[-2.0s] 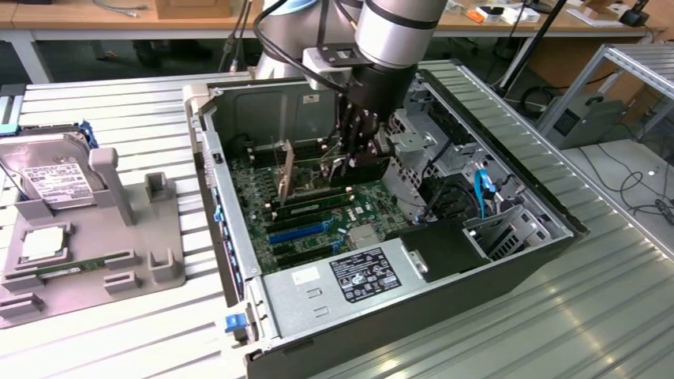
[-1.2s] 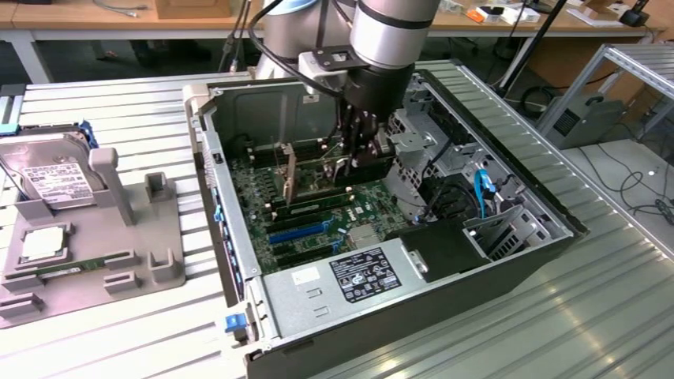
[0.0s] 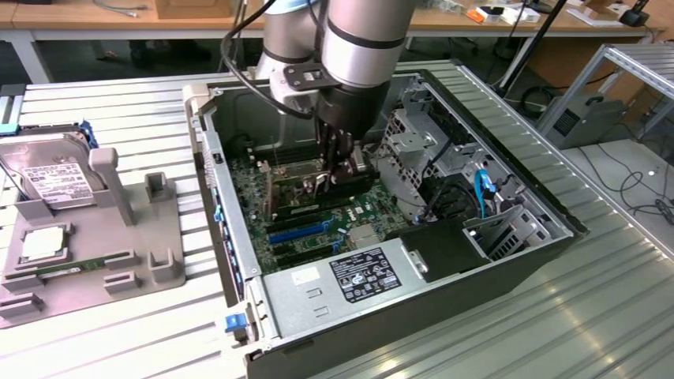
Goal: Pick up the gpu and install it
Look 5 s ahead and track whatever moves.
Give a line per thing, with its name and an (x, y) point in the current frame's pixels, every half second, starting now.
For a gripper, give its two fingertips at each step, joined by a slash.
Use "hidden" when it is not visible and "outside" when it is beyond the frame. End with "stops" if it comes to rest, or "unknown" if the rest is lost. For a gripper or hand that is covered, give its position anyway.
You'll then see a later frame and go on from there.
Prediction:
graphics card: (319, 187) (315, 191) (310, 196) (306, 200) (303, 205) (301, 211) (298, 214) stops
gripper: (328, 177)/(332, 186) (322, 181)/(326, 190) (319, 184)/(323, 193) (314, 189)/(318, 198) (309, 195)/(313, 204) (306, 200)/(310, 209) (303, 203)/(306, 213) stops

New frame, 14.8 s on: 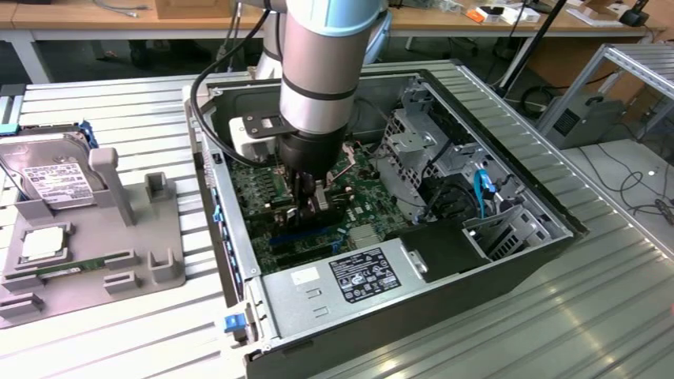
gripper: (295, 212)/(299, 221) (295, 212)/(299, 222) (295, 213)/(299, 222) (294, 211)/(299, 224) (293, 207)/(301, 227) (291, 201)/(303, 231) (293, 184)/(306, 214) (296, 184)/(301, 197) (307, 186)/(308, 187) (327, 181)/(327, 181) (332, 178)/(332, 179)

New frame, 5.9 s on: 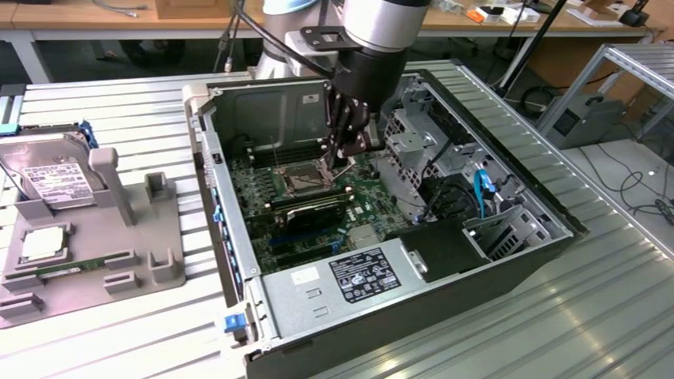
gripper: (336, 163)/(336, 163) (336, 163)/(336, 163) (336, 163)/(336, 163) (334, 163)/(334, 163) (305, 176)/(306, 176) (293, 190)/(293, 190) (290, 197)/(290, 197) (286, 201)/(286, 202) (284, 205)/(284, 205) (282, 209)/(282, 209) (281, 211)/(281, 211)

